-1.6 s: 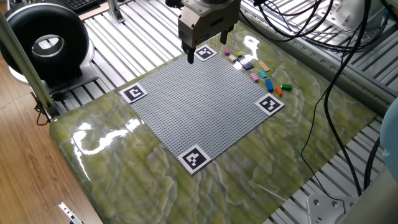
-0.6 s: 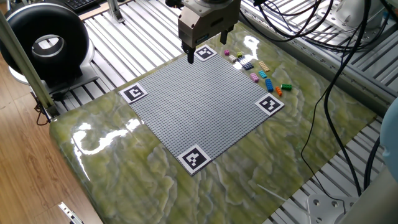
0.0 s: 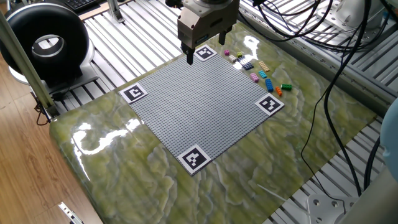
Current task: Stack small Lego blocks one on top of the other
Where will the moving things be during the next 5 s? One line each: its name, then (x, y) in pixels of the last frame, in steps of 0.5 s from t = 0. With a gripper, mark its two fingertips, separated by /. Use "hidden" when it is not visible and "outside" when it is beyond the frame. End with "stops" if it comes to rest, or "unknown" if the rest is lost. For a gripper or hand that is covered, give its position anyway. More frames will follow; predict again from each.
gripper: (206, 54)/(208, 53) (203, 55)/(205, 54) (203, 55)/(205, 54) (201, 53)/(203, 51) (203, 48)/(205, 46) (201, 48)/(203, 46) (200, 49)/(202, 48) (198, 50)/(199, 48) (197, 51)/(199, 50) (200, 53)/(205, 49) (202, 54)/(207, 50)

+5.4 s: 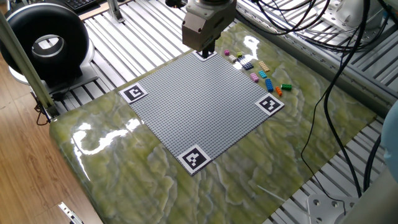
gripper: (206, 56)/(211, 52) (203, 64)/(214, 50) (208, 60)/(214, 53) (210, 58)/(214, 53) (211, 58)/(215, 54) (212, 57)/(213, 56) (205, 61)/(208, 56) (202, 63)/(203, 57) (221, 65)/(220, 59) (231, 73)/(230, 62) (224, 73)/(224, 68)

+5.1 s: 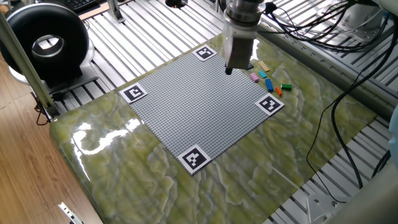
gripper: (226, 73)/(225, 68) (237, 70)/(237, 64) (249, 65)/(249, 60) (252, 67)/(252, 57) (250, 63)/(250, 57) (248, 65)/(247, 54) (250, 70)/(249, 60) (257, 76)/(257, 67) (264, 77)/(264, 68) stops

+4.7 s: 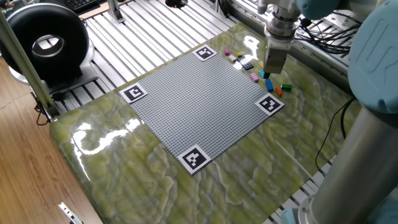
gripper: (263, 78)/(263, 69) (265, 81)/(266, 71) (266, 84)/(267, 75) (267, 85)/(267, 76) (268, 88)/(269, 79) (272, 91)/(273, 82) (270, 91)/(271, 76) (268, 91)/(269, 76) stops

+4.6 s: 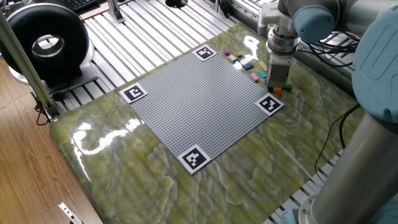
blue Lego brick: (269, 85) (269, 85) (269, 85) (269, 85) (269, 85) (269, 85) (269, 85) (269, 84) (270, 83) hidden (258, 74)
gripper: (267, 90)/(267, 80) (267, 92)/(266, 78) (267, 92)/(266, 78) (267, 92)/(266, 78) (267, 92)/(266, 79) (267, 90)/(266, 81) (267, 90)/(266, 81) (266, 87)/(265, 83) (266, 84)/(266, 82) (265, 81)/(266, 80) (258, 77)/(259, 76)

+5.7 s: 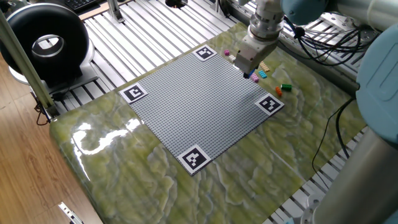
blue Lego brick: (250, 72) (248, 68) (244, 68) (230, 71) (216, 73) (214, 75) (212, 76) (201, 77) (187, 77) stops
gripper: (248, 73)/(249, 72) (246, 69)/(247, 68) (248, 66)/(249, 64) (238, 67)/(240, 66) (217, 75)/(219, 73) (213, 77)/(214, 76) (212, 76)/(214, 75) (198, 80)/(200, 79) (186, 78)/(188, 77) stops

